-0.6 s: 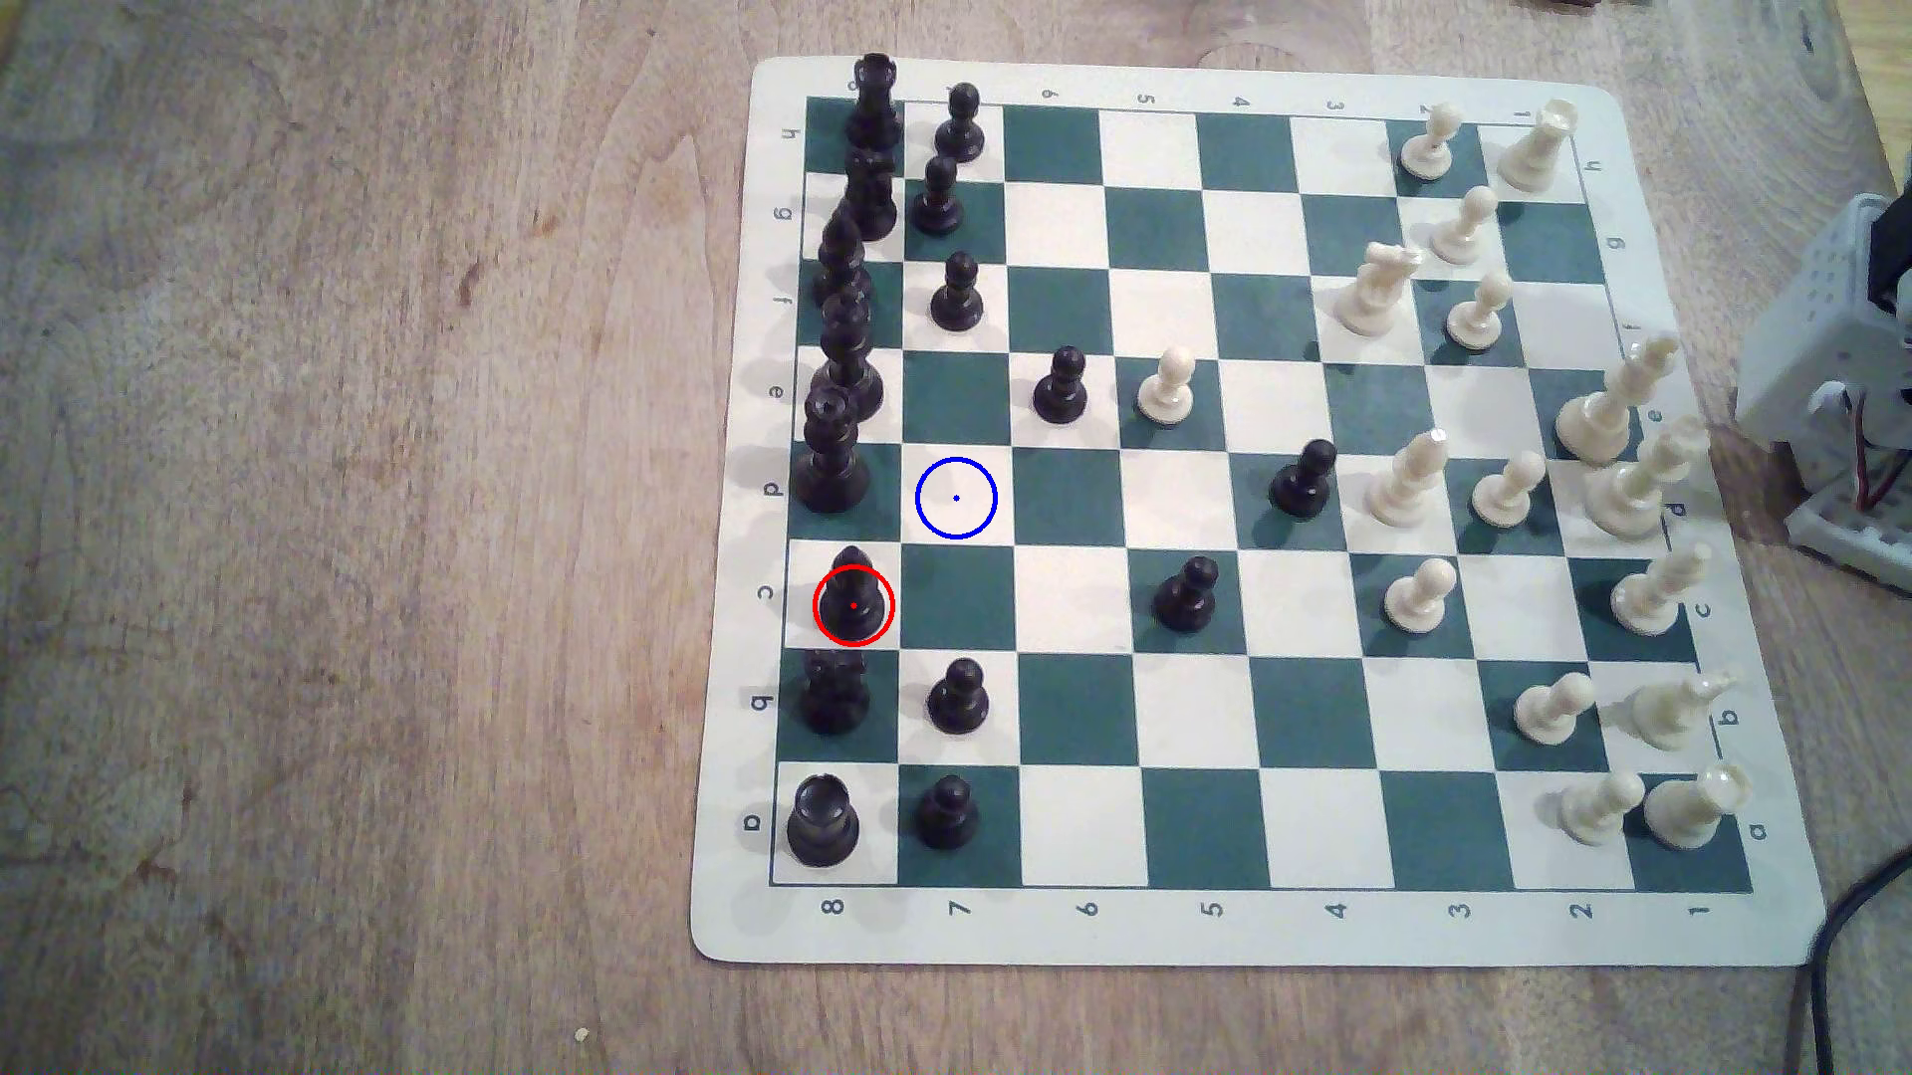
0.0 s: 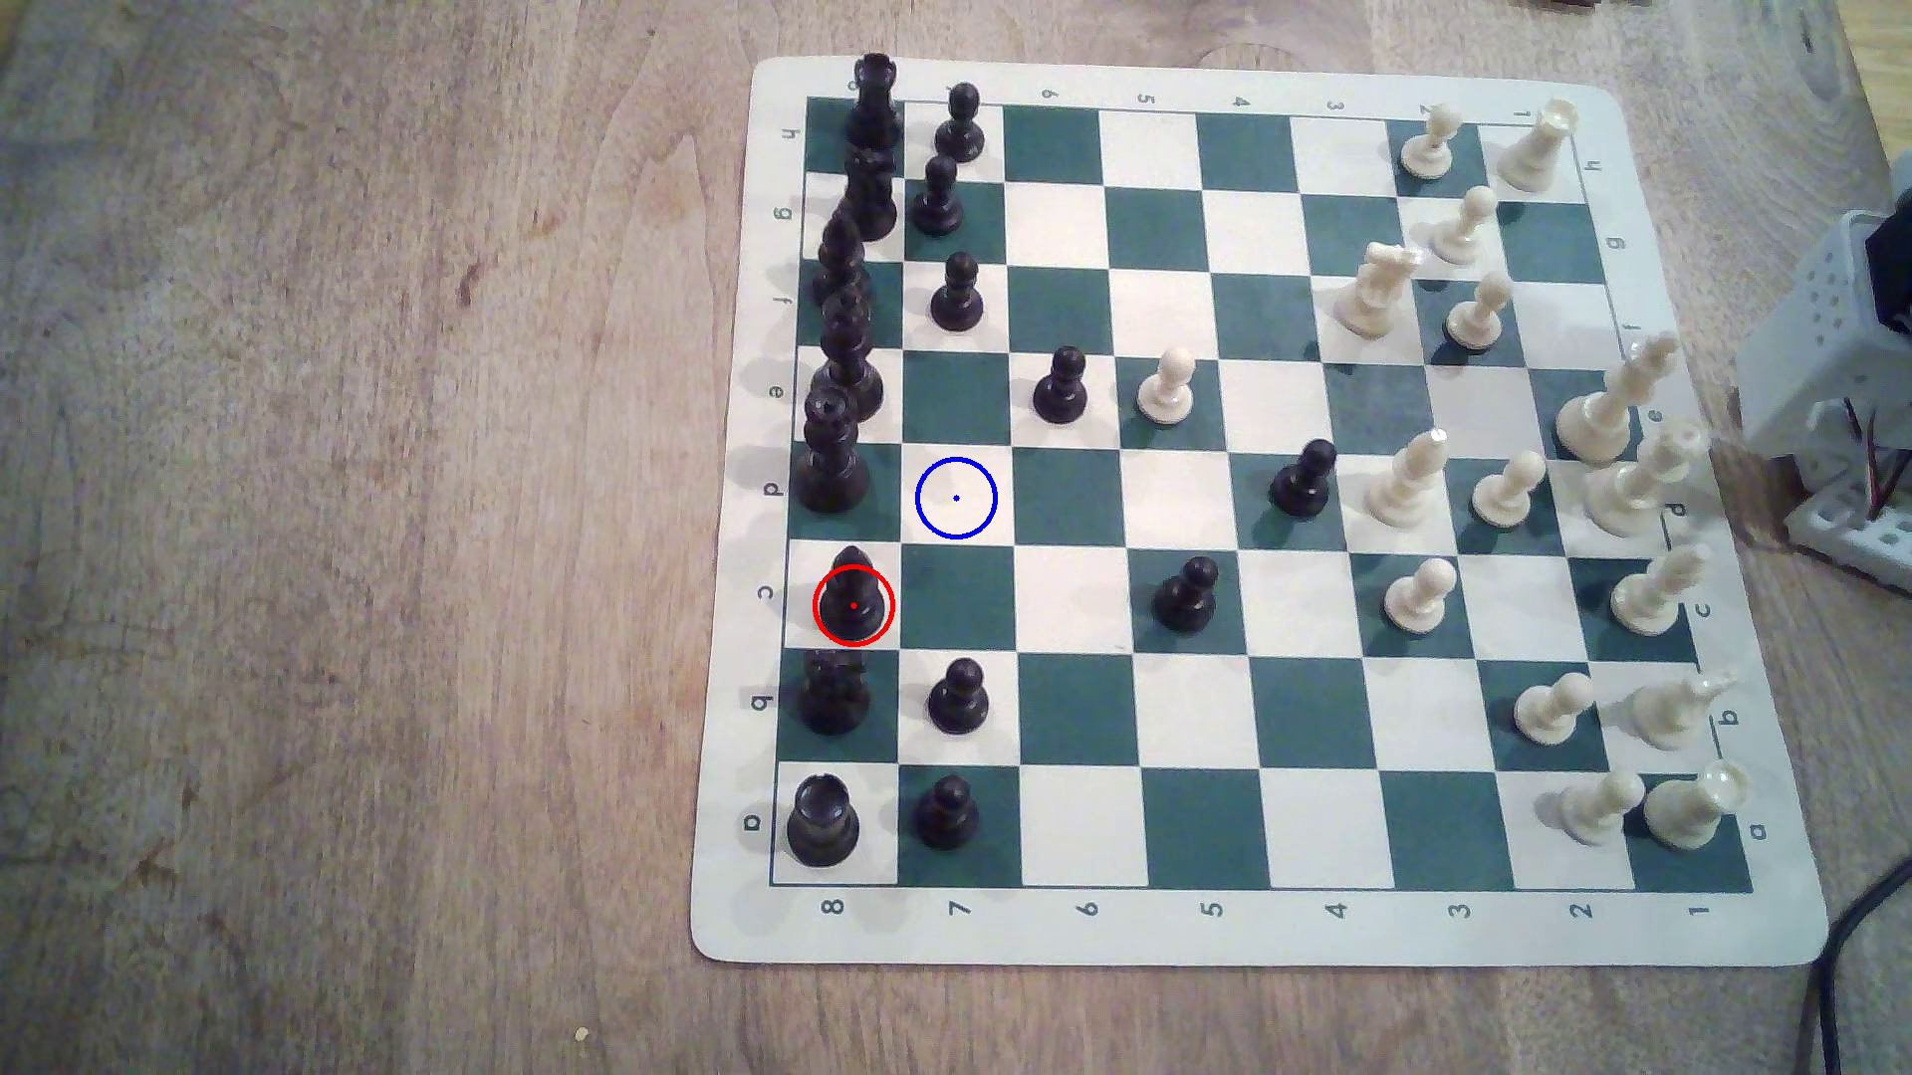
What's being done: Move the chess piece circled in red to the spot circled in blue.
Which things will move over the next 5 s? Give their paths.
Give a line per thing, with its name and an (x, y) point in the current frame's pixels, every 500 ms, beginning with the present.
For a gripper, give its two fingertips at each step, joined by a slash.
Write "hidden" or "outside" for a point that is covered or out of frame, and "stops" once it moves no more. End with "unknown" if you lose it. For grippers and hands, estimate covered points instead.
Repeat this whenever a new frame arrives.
gripper: outside outside (1533, 84)/(1533, 84) (1313, 464)/(1313, 464) (1080, 513)/(1077, 503) (915, 581)/(907, 534) (867, 560)/(863, 513) (862, 585)/(859, 542) (856, 592)/(854, 545) (848, 590)/(846, 545) (844, 587)/(843, 567)

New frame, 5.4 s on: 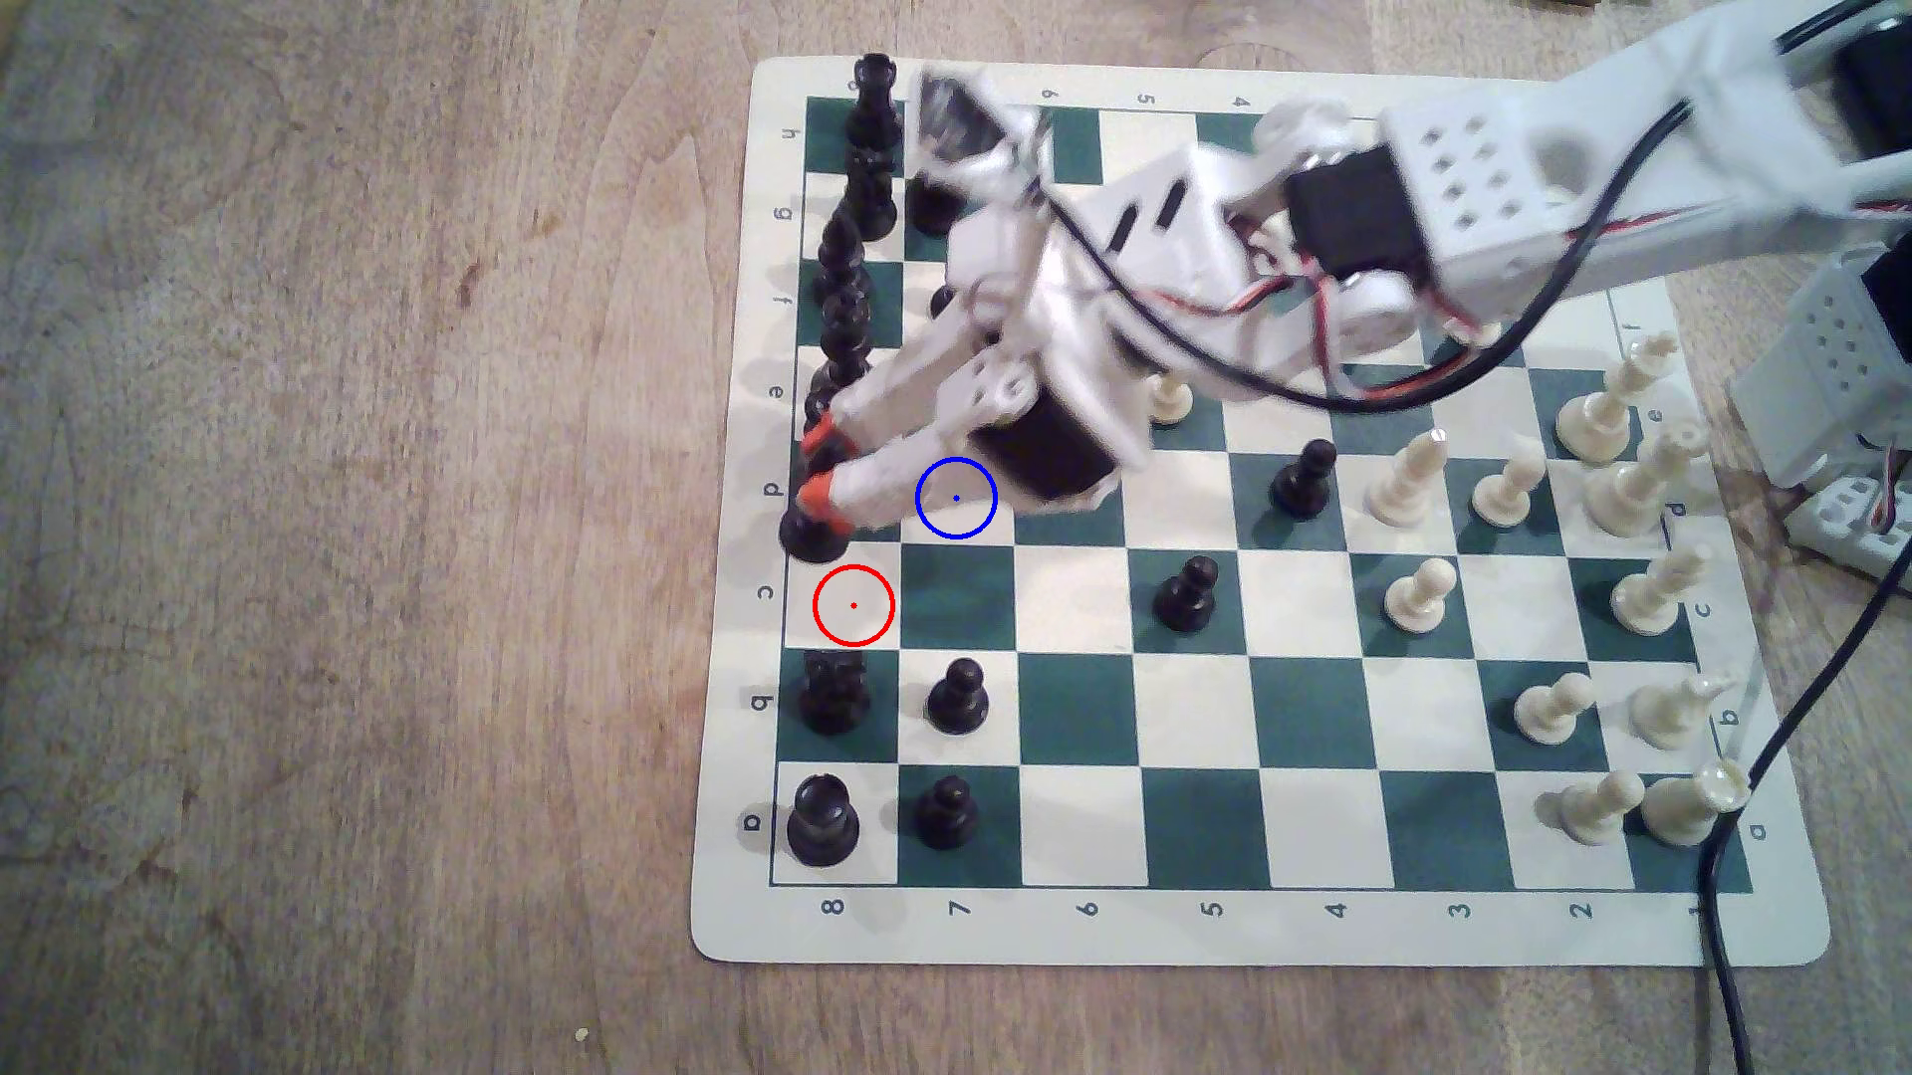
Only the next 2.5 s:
black bishop: (816, 505) (889, 450) (948, 411) (950, 436) (962, 475) (968, 475)
gripper: (824, 507)/(823, 488) (940, 507)/(937, 485) (938, 392)/(937, 372) (941, 441)/(941, 422) (952, 479)/(952, 461) (957, 484)/(955, 437)

